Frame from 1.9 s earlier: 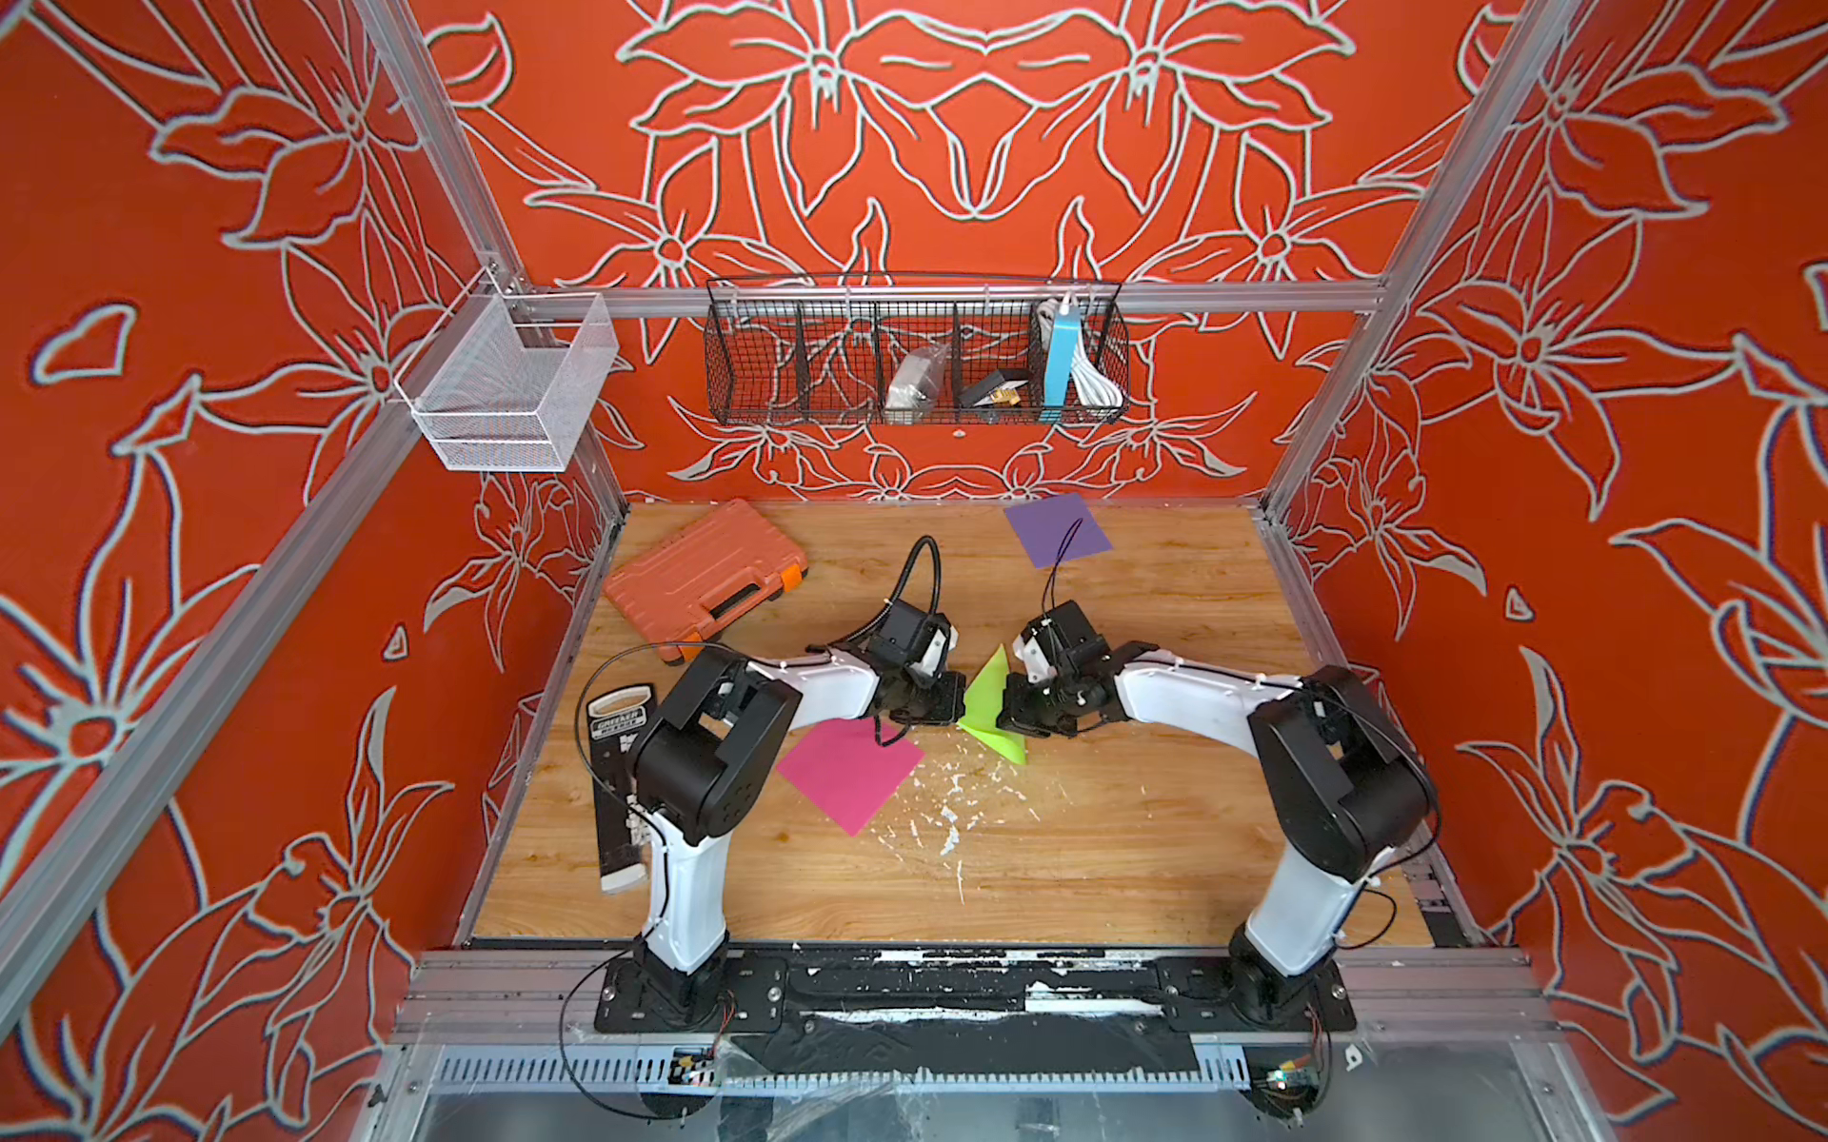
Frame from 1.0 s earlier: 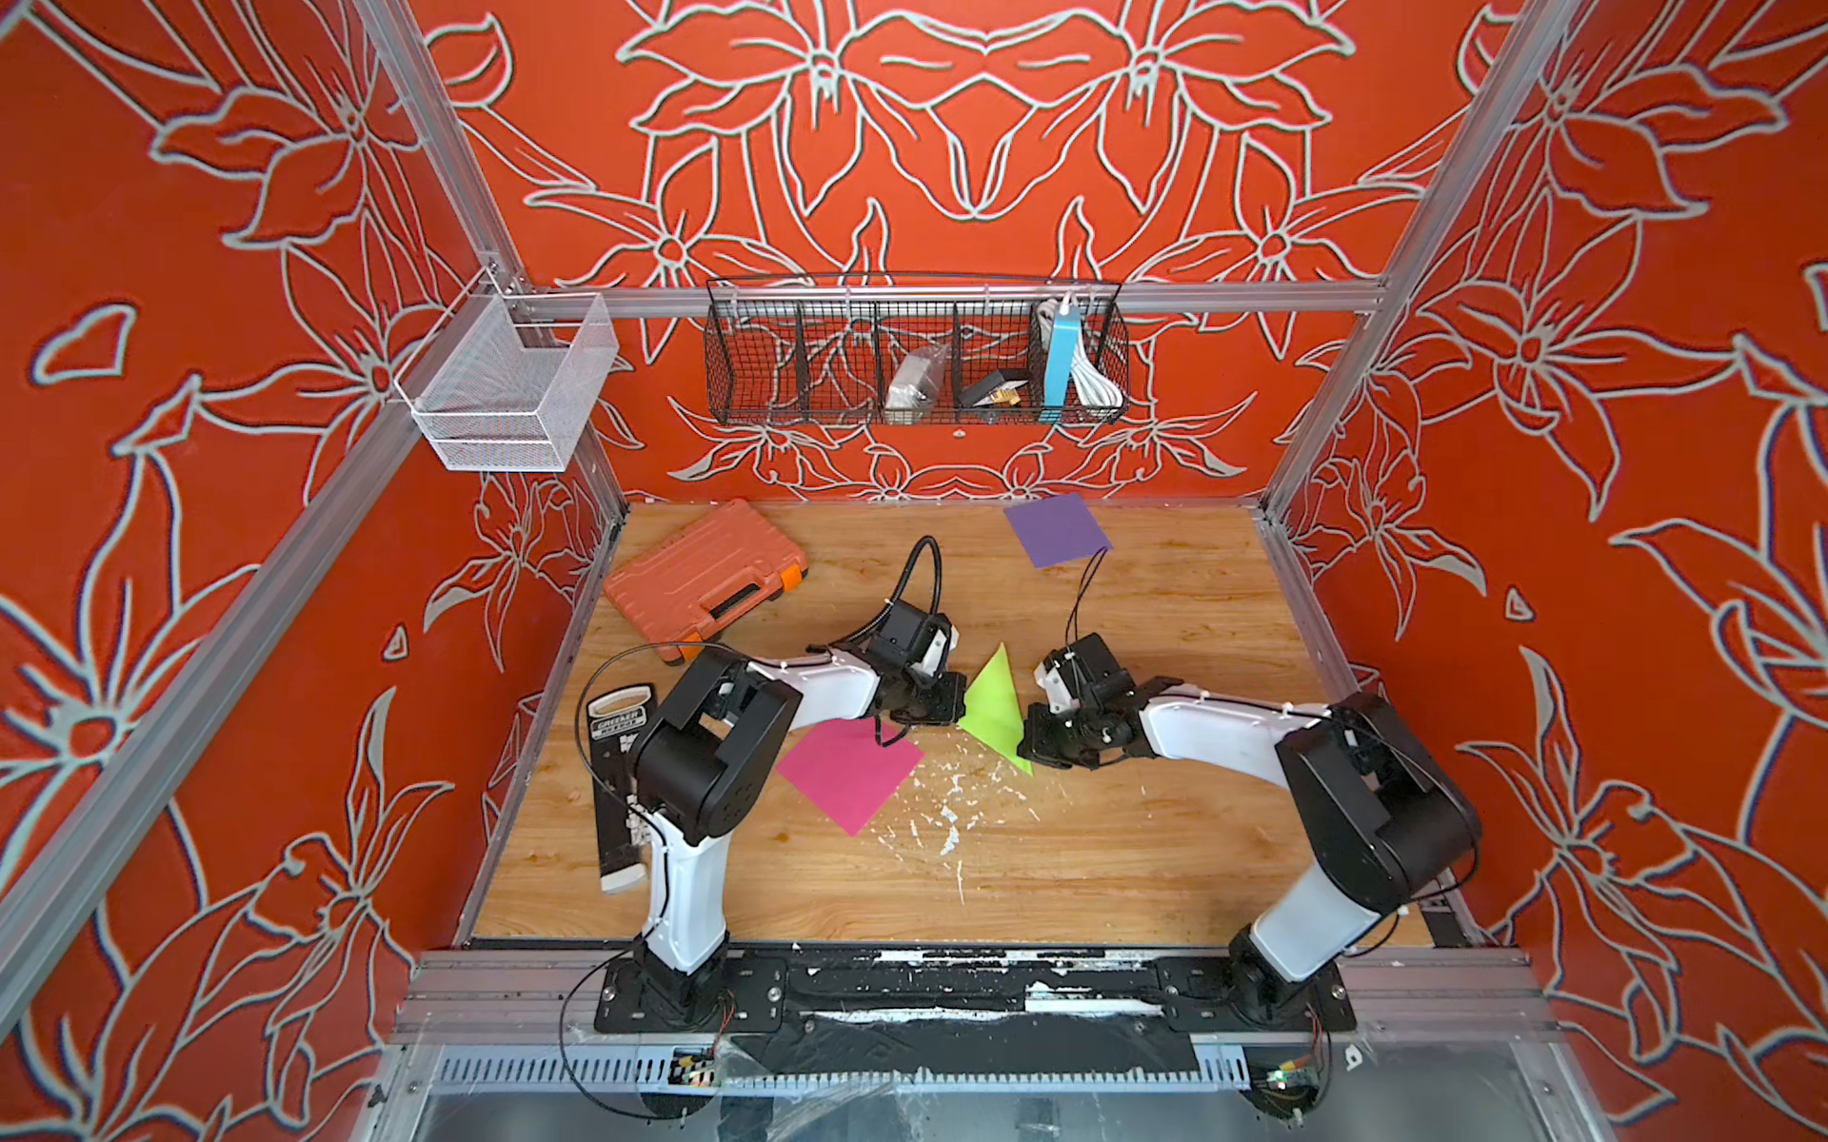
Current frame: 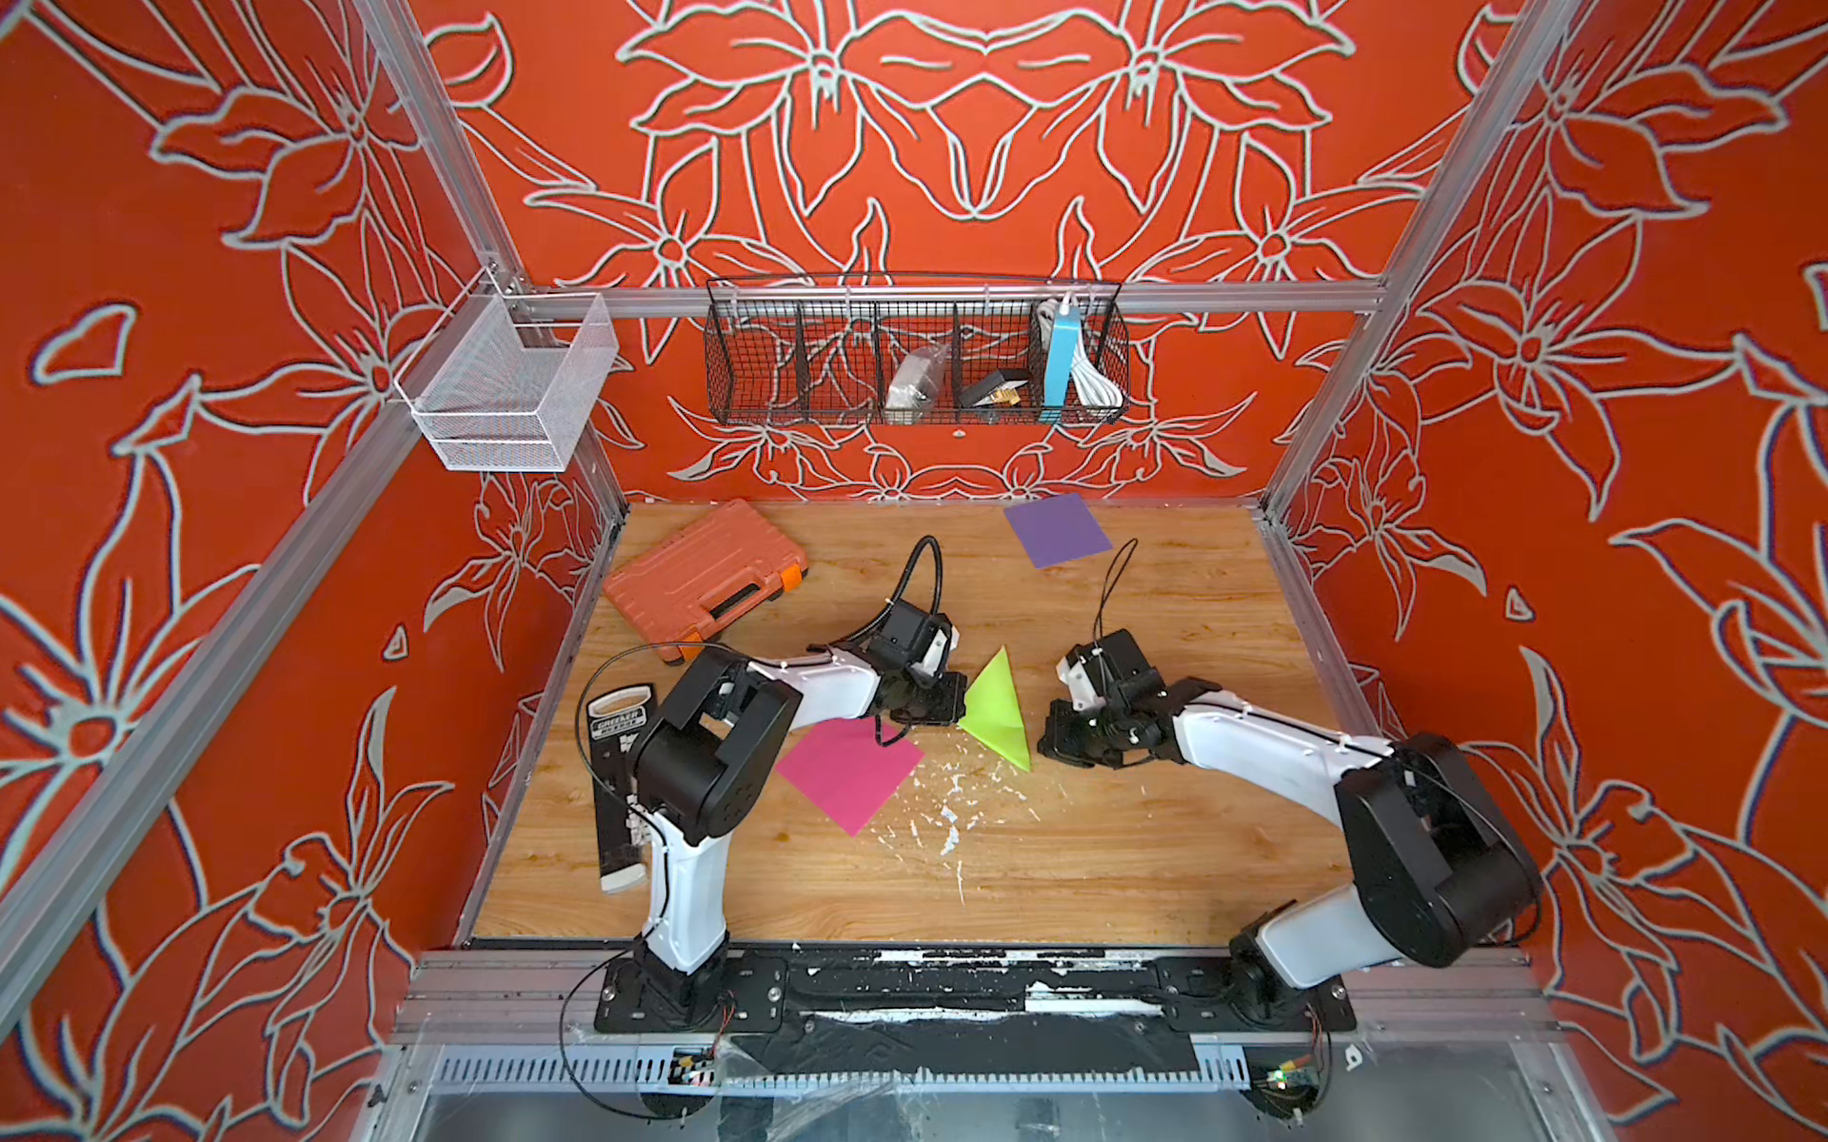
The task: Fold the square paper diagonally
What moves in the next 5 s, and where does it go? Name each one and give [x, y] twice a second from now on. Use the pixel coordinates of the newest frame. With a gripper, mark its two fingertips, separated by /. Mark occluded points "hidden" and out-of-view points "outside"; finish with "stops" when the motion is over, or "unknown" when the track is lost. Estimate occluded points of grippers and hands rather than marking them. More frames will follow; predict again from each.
robot's left gripper: [964, 712]/[964, 712] [965, 712]/[965, 712] [967, 713]/[967, 713] [998, 737]/[998, 737] [1009, 705]/[1010, 705] [1017, 681]/[1017, 681] [1001, 693]/[1001, 693] stops
robot's right gripper: [1040, 748]/[1040, 748] [1006, 725]/[1006, 725] [1012, 732]/[1012, 732] [1030, 718]/[1030, 718] [1027, 720]/[1027, 720] [1026, 724]/[1026, 724] [1031, 719]/[1031, 719] [1024, 709]/[1024, 709] [1010, 717]/[1010, 717] [1016, 731]/[1016, 731] [1025, 717]/[1025, 717]

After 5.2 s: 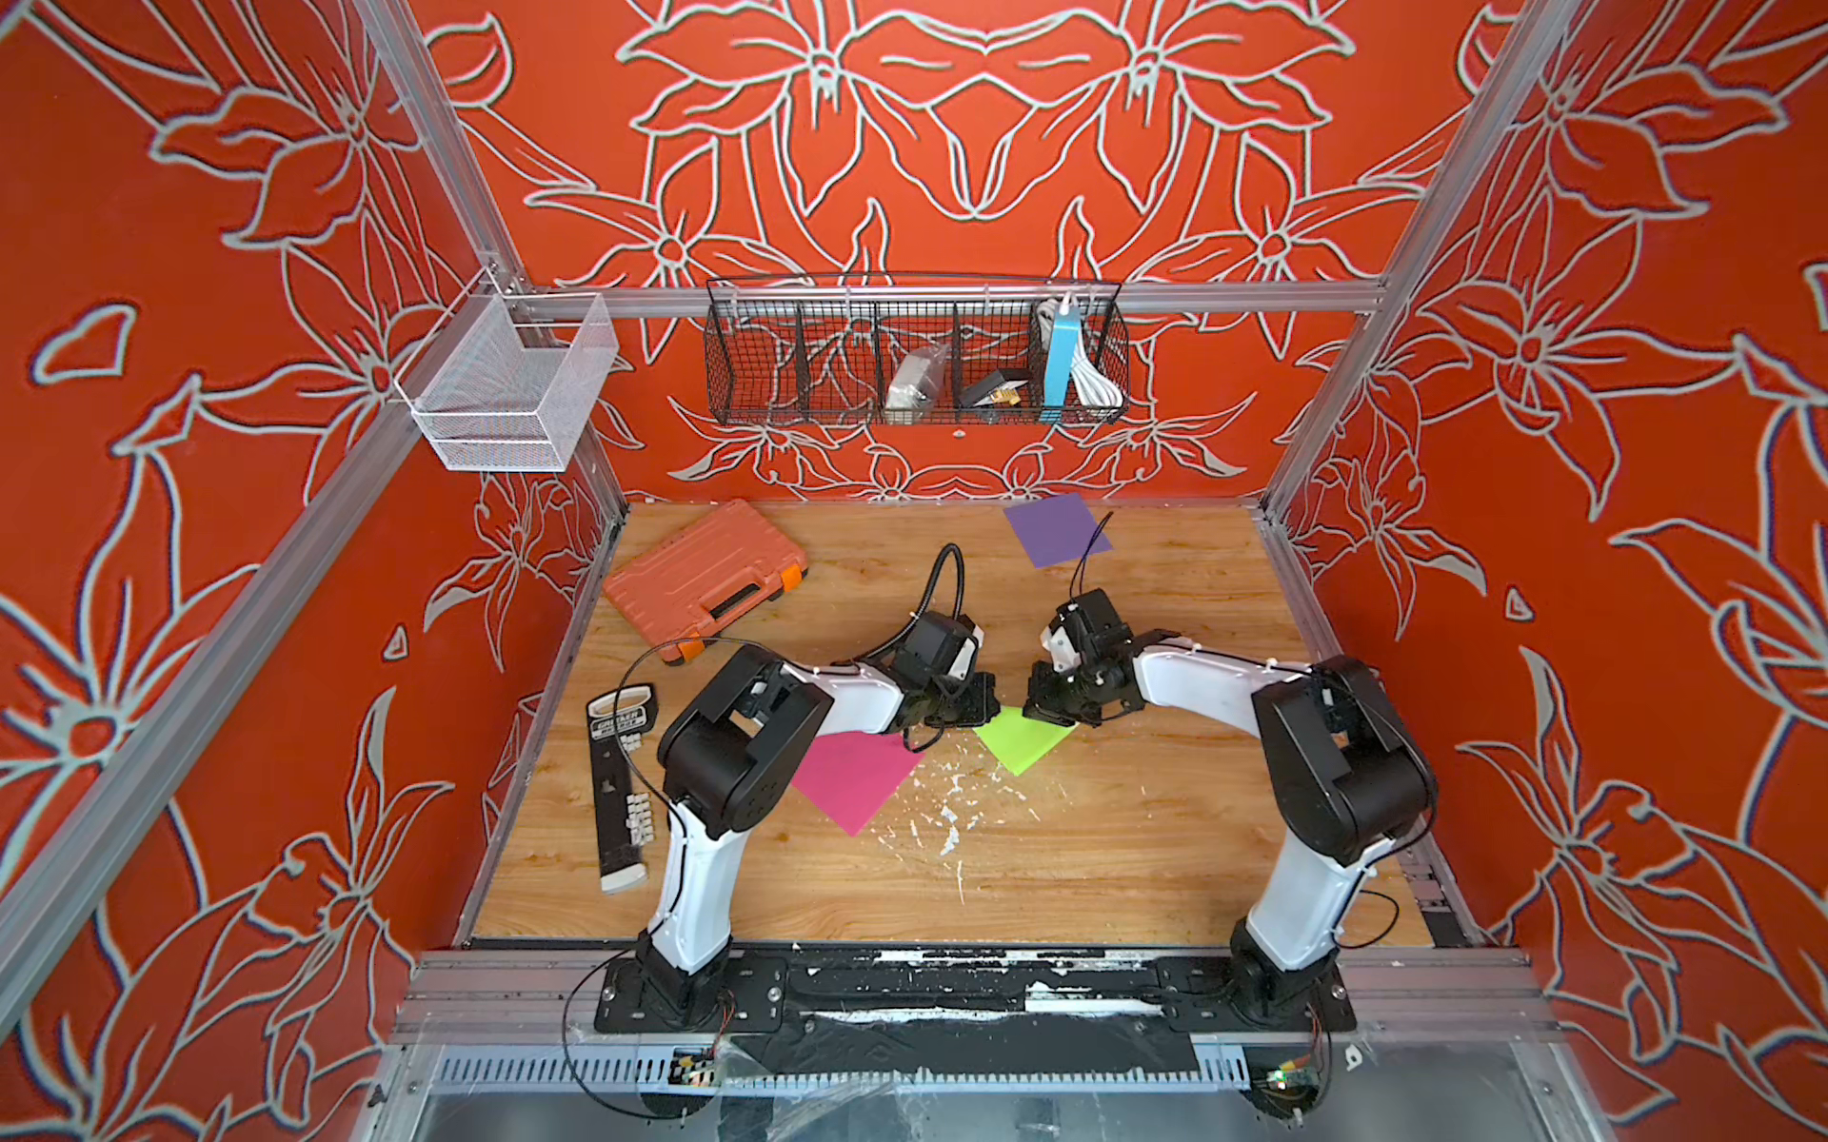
robot's right gripper: [1024, 712]/[1024, 712] [1012, 706]/[1012, 706] [1009, 709]/[1009, 709] [1016, 709]/[1016, 709] [1049, 709]/[1049, 709] [1057, 709]/[1057, 709] [1025, 709]/[1025, 709] [1038, 723]/[1038, 723] [1054, 722]/[1054, 722] [1076, 729]/[1076, 729] [1088, 730]/[1088, 730]

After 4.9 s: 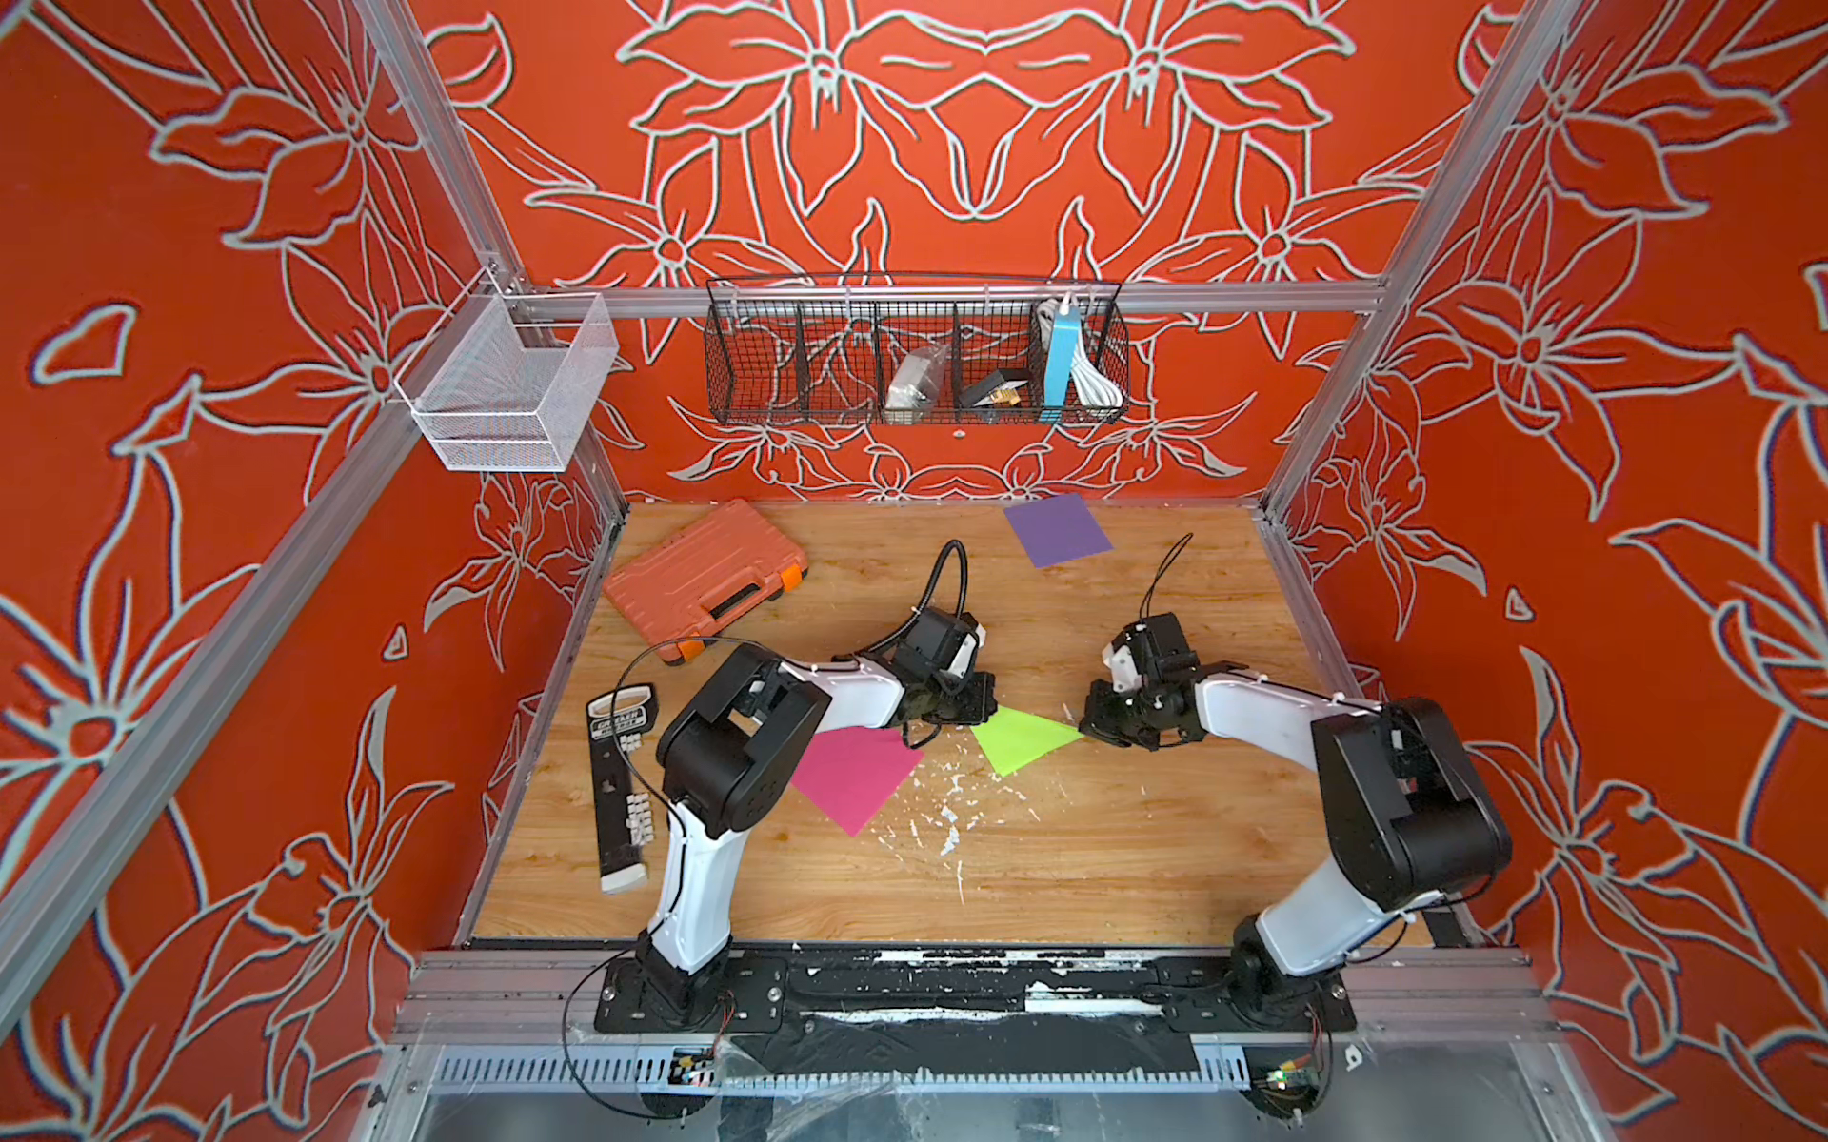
robot's left gripper: [994, 707]/[994, 707] [993, 708]/[993, 708] [994, 709]/[994, 709] [1005, 702]/[1005, 702] [998, 709]/[998, 709] [985, 699]/[985, 699] [964, 690]/[964, 690] [938, 679]/[938, 679] [905, 688]/[913, 687] [825, 744]/[858, 735] [816, 778]/[849, 768]
robot's right gripper: [1086, 731]/[1086, 731] [1084, 718]/[1084, 718] [1026, 721]/[1026, 721] [1029, 723]/[1029, 723] [1029, 723]/[1029, 723] [1028, 722]/[1028, 722] [1027, 721]/[1027, 721] [1028, 720]/[1028, 720] [1022, 700]/[1026, 701] [1014, 703]/[1054, 704] [1015, 746]/[1052, 749]

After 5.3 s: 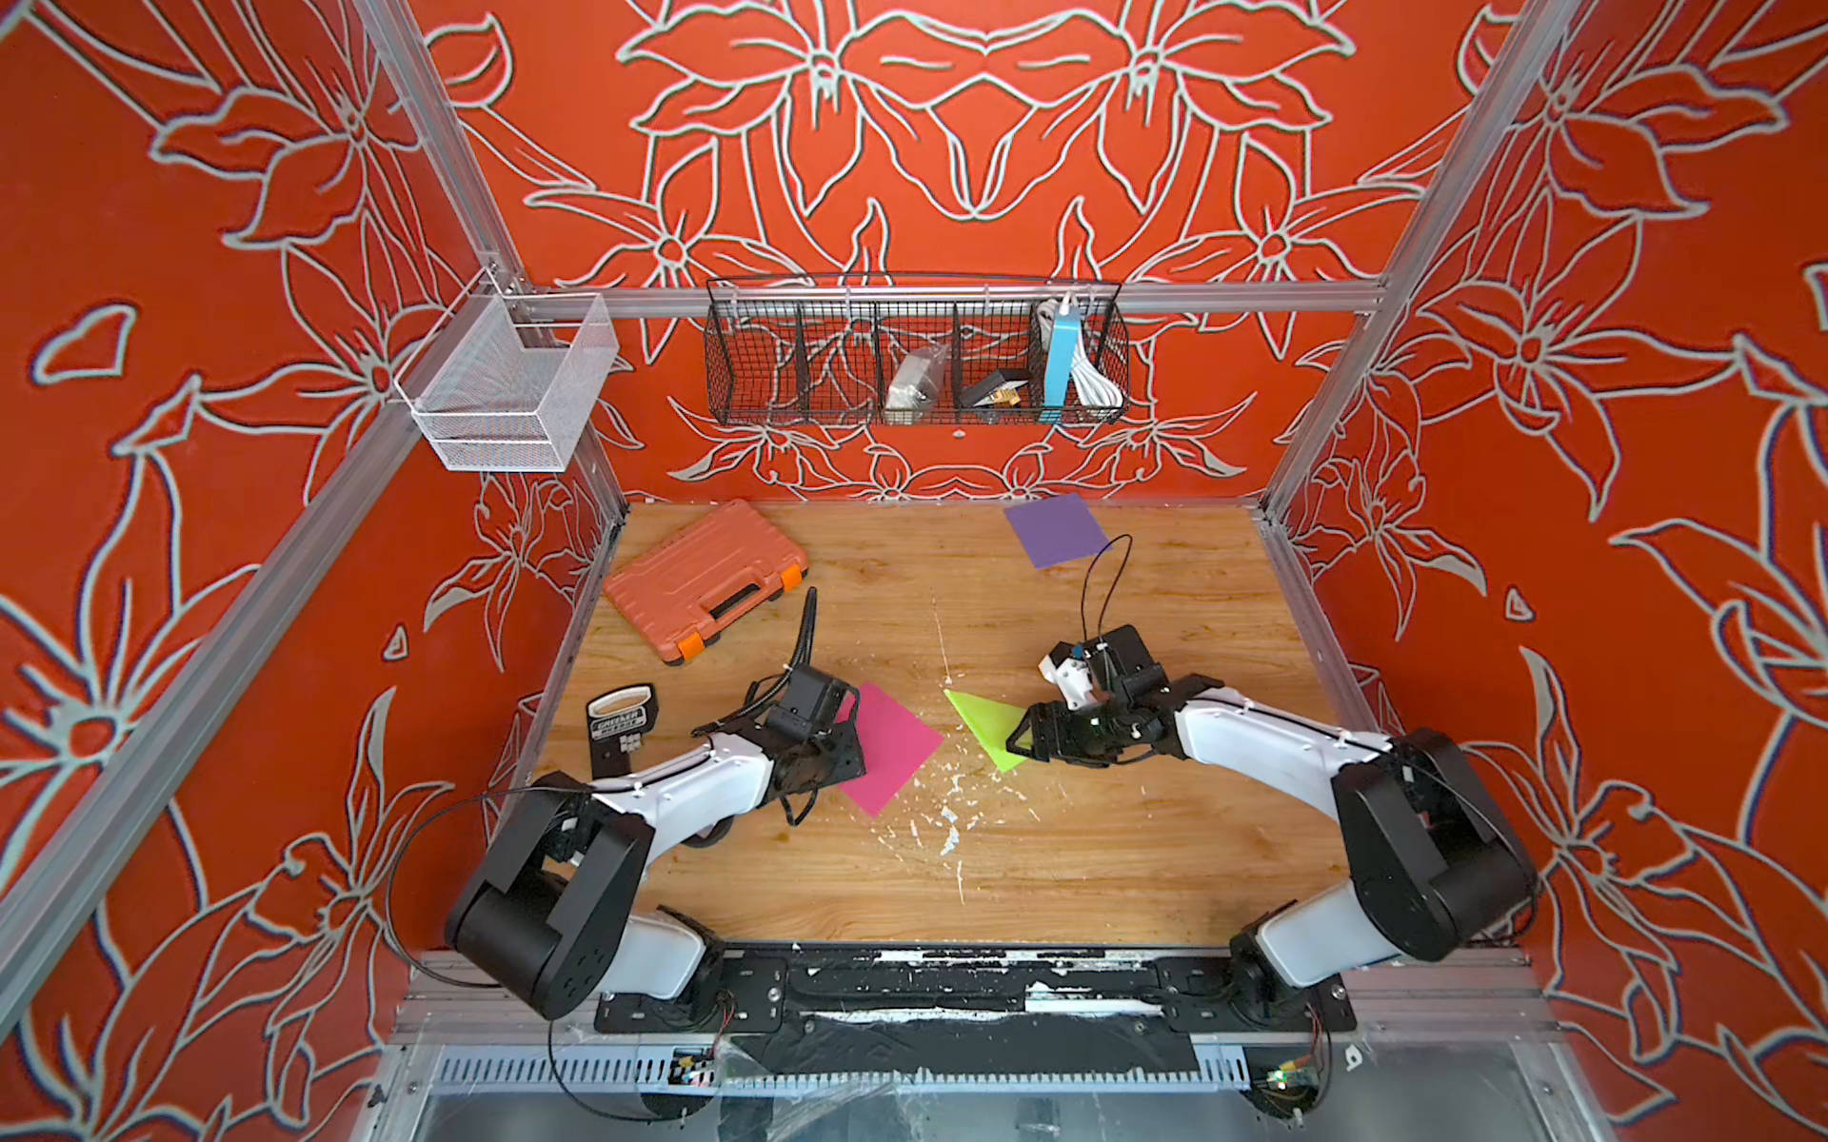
lime green paper: [1008, 728] [1001, 705] [993, 682] [995, 669] [1007, 671] [1001, 669] [993, 660] [991, 652] [991, 651] [991, 648] [978, 634]
pink paper: [871, 748] [899, 739] [926, 730] [959, 733] [990, 748] [1005, 753] [1016, 755] stops
robot's left gripper: [831, 764]/[861, 755] [856, 744]/[882, 736] [869, 733]/[895, 727] [926, 752]/[951, 751] [944, 769]/[971, 768] [966, 771]/[992, 772] [978, 771]/[1003, 772] [973, 780]/[998, 782] [1000, 686]/[1006, 685] [999, 679]/[1000, 679] [976, 638]/[977, 638]
robot's right gripper: [1008, 746]/[1045, 751] [993, 714]/[1028, 725] [980, 634]/[1011, 648] [1016, 701]/[1059, 711] [1036, 726]/[1064, 732] [999, 670]/[1023, 683] [963, 602]/[992, 618] [1043, 679]/[1065, 683] [1061, 740]/[1061, 740] [1051, 752]/[1051, 752] [1049, 760]/[1049, 760]

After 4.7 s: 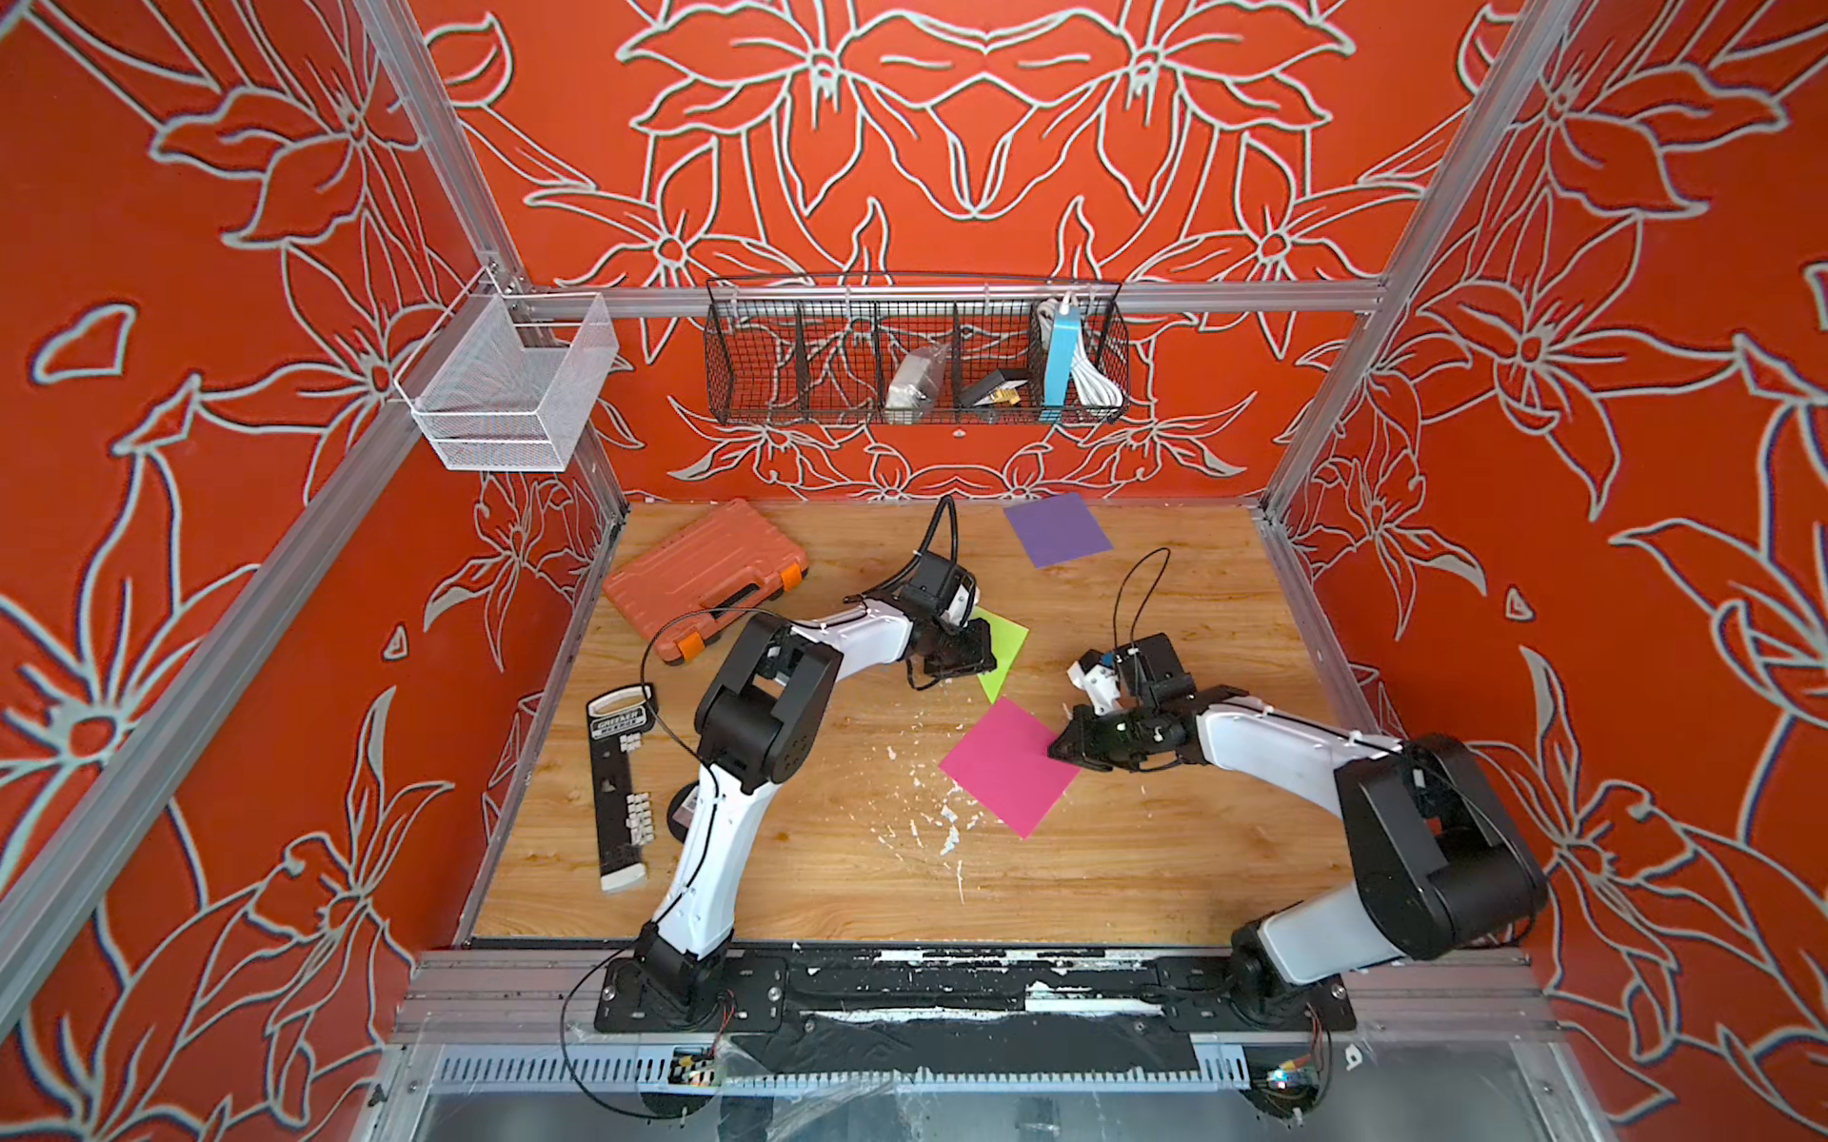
lime green paper: [991, 645] [969, 626] [947, 606] stops
robot's left gripper: [994, 664]/[996, 664] [954, 627]/[960, 625] [943, 670]/[967, 665] [972, 744]/[995, 744] [990, 766]/[1006, 766] [1006, 757]/[1022, 756] [1006, 757]/[1022, 757] [1006, 757]/[1022, 757] [1006, 757]/[1021, 757] [1003, 758]/[1019, 758] [997, 754]/[1006, 755]
robot's right gripper: [1050, 753]/[1050, 753] [1047, 755]/[1050, 756] [1050, 741]/[1094, 749] [1065, 754]/[1108, 760] [1061, 755]/[1100, 765] [1029, 732]/[1063, 758] [1006, 720]/[1036, 754] [1036, 717]/[1071, 737] [1063, 740]/[1082, 747] [1086, 744]/[1086, 744] [1091, 749]/[1091, 749]

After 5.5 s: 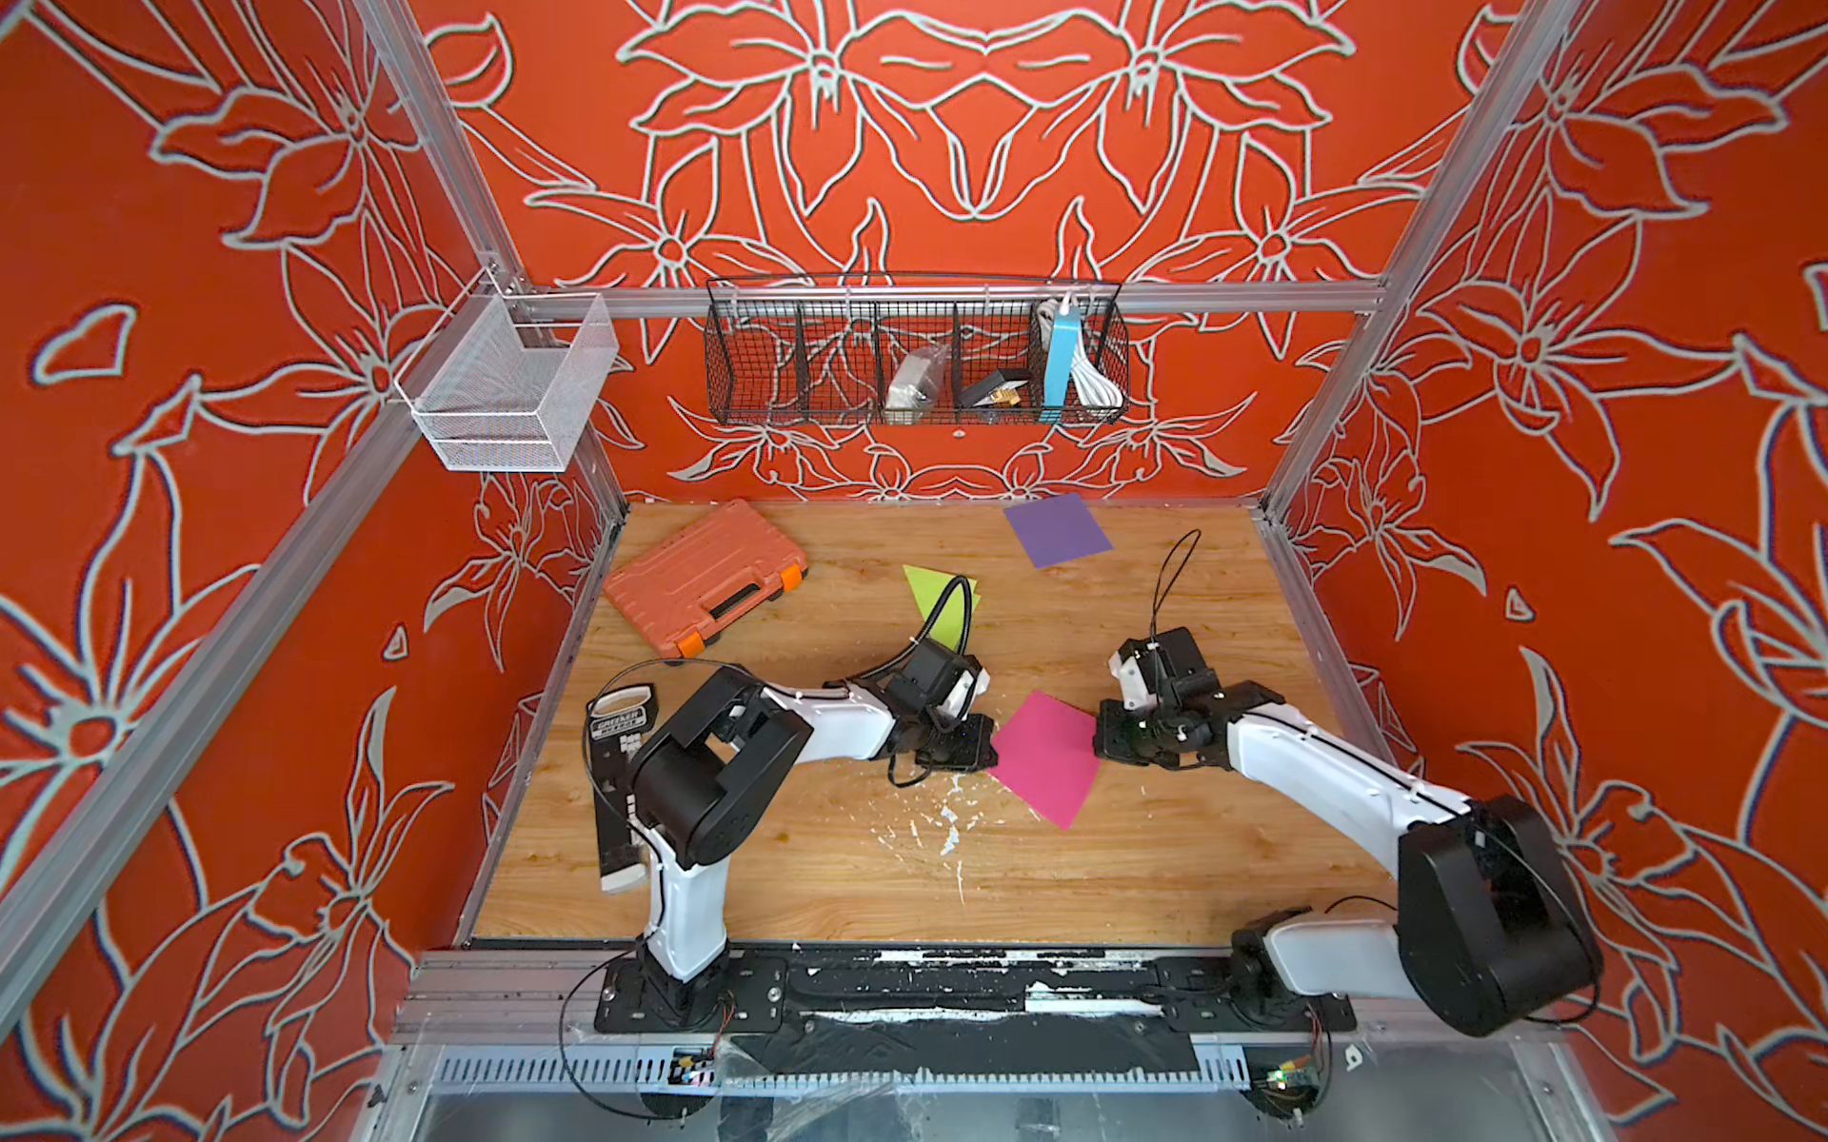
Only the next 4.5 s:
robot's left gripper: [997, 762]/[997, 762] [1000, 760]/[1000, 760] [1000, 760]/[1000, 760] [1000, 760]/[1000, 760] [1000, 760]/[1000, 760] [1000, 760]/[1000, 760] [999, 760]/[1000, 760] [995, 759]/[997, 759] [963, 747]/[963, 747] [973, 745]/[974, 745]
robot's right gripper: [1096, 741]/[1096, 741] [1062, 739]/[1062, 739] [1020, 741]/[1020, 741] [1010, 747]/[1010, 747] [1009, 754]/[1009, 754] [1006, 755]/[1006, 755] [1004, 754]/[1004, 754] [1000, 753]/[1006, 753] [985, 753]/[1007, 752] [1000, 753]/[1000, 753]

